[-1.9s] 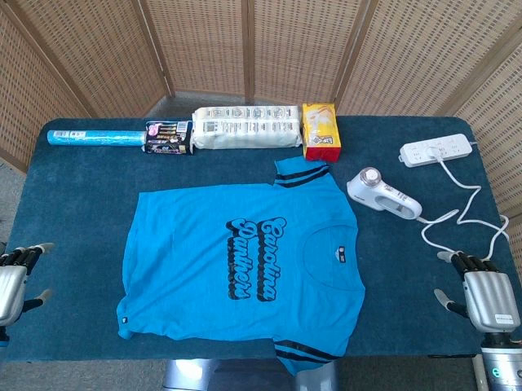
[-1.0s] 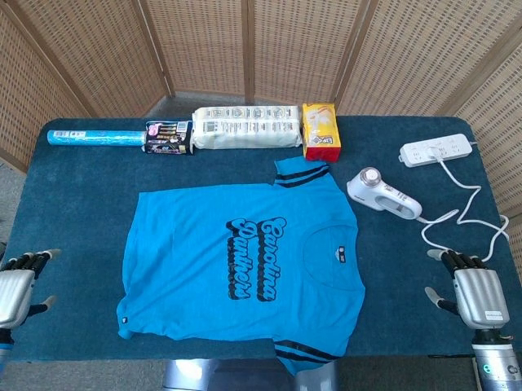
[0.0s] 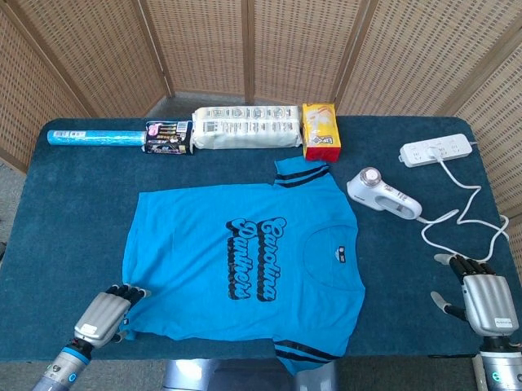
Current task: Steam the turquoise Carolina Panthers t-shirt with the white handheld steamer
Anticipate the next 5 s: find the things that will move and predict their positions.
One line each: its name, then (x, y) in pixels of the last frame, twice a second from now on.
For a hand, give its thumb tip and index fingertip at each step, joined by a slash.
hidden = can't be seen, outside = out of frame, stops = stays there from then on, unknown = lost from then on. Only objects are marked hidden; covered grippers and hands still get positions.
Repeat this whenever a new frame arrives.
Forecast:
left robot hand: (125, 333)/(150, 293) (132, 332)/(155, 293) (142, 328)/(165, 292) (150, 317)/(162, 299) (150, 311)/(157, 303) (156, 310)/(162, 305) (158, 308)/(163, 301) (164, 308)/(170, 301) stops
right robot hand: (432, 293)/(435, 257) (439, 297)/(443, 261) (446, 302)/(450, 265) (449, 302)/(454, 266) (416, 287)/(418, 250) (371, 257)/(371, 209) (360, 220)/(366, 168) (366, 209)/(374, 159) (377, 208)/(384, 161) (384, 206)/(390, 167) (386, 206)/(391, 173)

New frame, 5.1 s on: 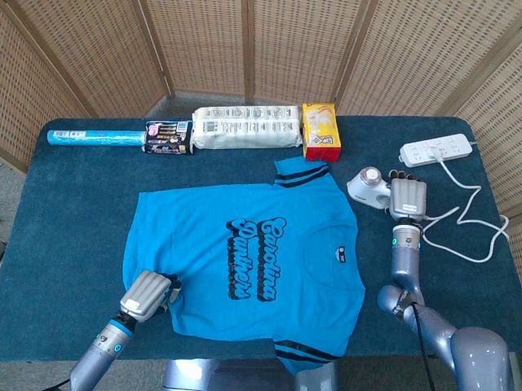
white handheld steamer: (383, 195) (384, 193) (381, 194) (374, 195) (372, 192) (347, 215) (328, 237) (315, 246) (305, 248) (293, 249) (292, 251)
right robot hand: (386, 206)/(391, 174) (390, 204)/(398, 171) (385, 202)/(392, 178) (378, 203)/(383, 182) (378, 201)/(383, 179) (360, 225)/(358, 203) (339, 247)/(334, 223) (324, 255)/(318, 232) (313, 257)/(306, 234) (299, 258)/(292, 235) (298, 260)/(290, 237)

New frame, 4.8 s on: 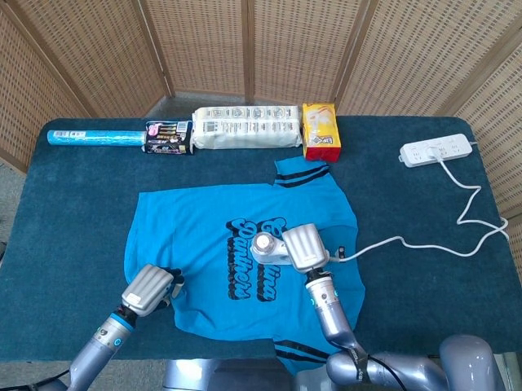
white handheld steamer: (287, 250) (299, 252) (294, 252) (289, 265) (288, 265) (292, 257) (302, 240) (301, 239) (297, 243) (312, 232) (319, 225)
right robot hand: (292, 259)/(284, 236) (306, 261)/(299, 239) (300, 261)/(294, 239) (294, 273)/(285, 250) (294, 273)/(285, 251) (298, 265)/(291, 242) (309, 248)/(302, 226) (308, 248)/(302, 226) (304, 251)/(298, 229) (319, 241)/(315, 220) (325, 233)/(322, 213)

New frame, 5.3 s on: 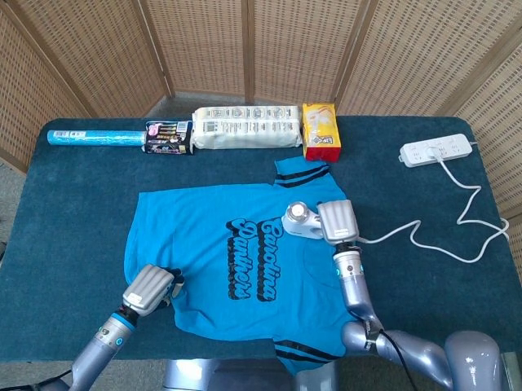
white handheld steamer: (317, 224) (301, 238) (309, 234) (304, 235) (308, 236) (312, 238) (300, 243) (292, 251) (297, 268) (299, 278) (299, 276)
right robot hand: (324, 232)/(319, 211) (307, 246)/(301, 223) (316, 243)/(311, 221) (312, 244)/(306, 222) (316, 245)/(310, 222) (319, 246)/(314, 225) (307, 251)/(301, 229) (298, 259)/(292, 238) (304, 275)/(296, 254) (306, 285)/(298, 263) (308, 283)/(300, 261)

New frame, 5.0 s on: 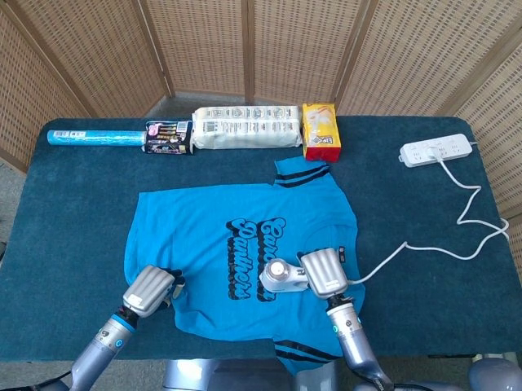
white handheld steamer: (299, 276) (302, 264) (302, 254) (303, 245) (309, 236) (322, 227) (345, 207) (363, 189) (371, 185) (371, 189) (370, 192)
right robot hand: (308, 283)/(300, 261) (311, 273)/(304, 252) (311, 263)/(305, 241) (311, 253)/(305, 231) (317, 244)/(311, 221) (331, 232)/(327, 209) (353, 213)/(353, 189) (370, 197)/(375, 173) (377, 192)/(386, 170) (376, 196)/(385, 172) (374, 200)/(383, 168)

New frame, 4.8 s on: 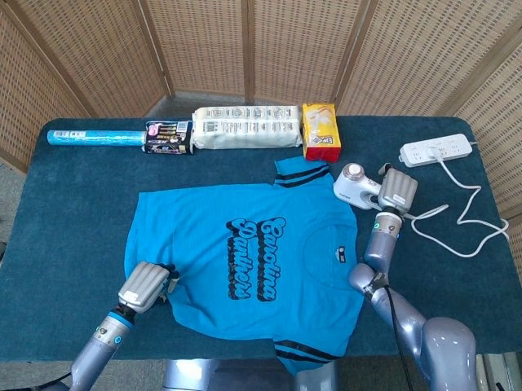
white handheld steamer: (369, 191) (372, 193) (374, 194) (374, 199) (378, 204) stops
left robot hand: (165, 299)/(170, 292) (166, 299)/(171, 292) (166, 299)/(171, 292) (168, 300)/(173, 293) (169, 300)/(174, 293) (170, 300)/(175, 293) (168, 306)/(173, 297) (153, 307)/(169, 278) (111, 296)/(123, 260) (50, 302)/(54, 266) (24, 314)/(23, 280)
right robot hand: (373, 199)/(381, 171) (377, 201)/(386, 163) (380, 201)/(394, 158) (381, 207)/(397, 159) (384, 213)/(402, 165) (387, 215)/(404, 167) (377, 218)/(390, 173) (384, 223)/(398, 177) (397, 228)/(410, 185) (419, 251)/(428, 224) (433, 272)/(441, 249)

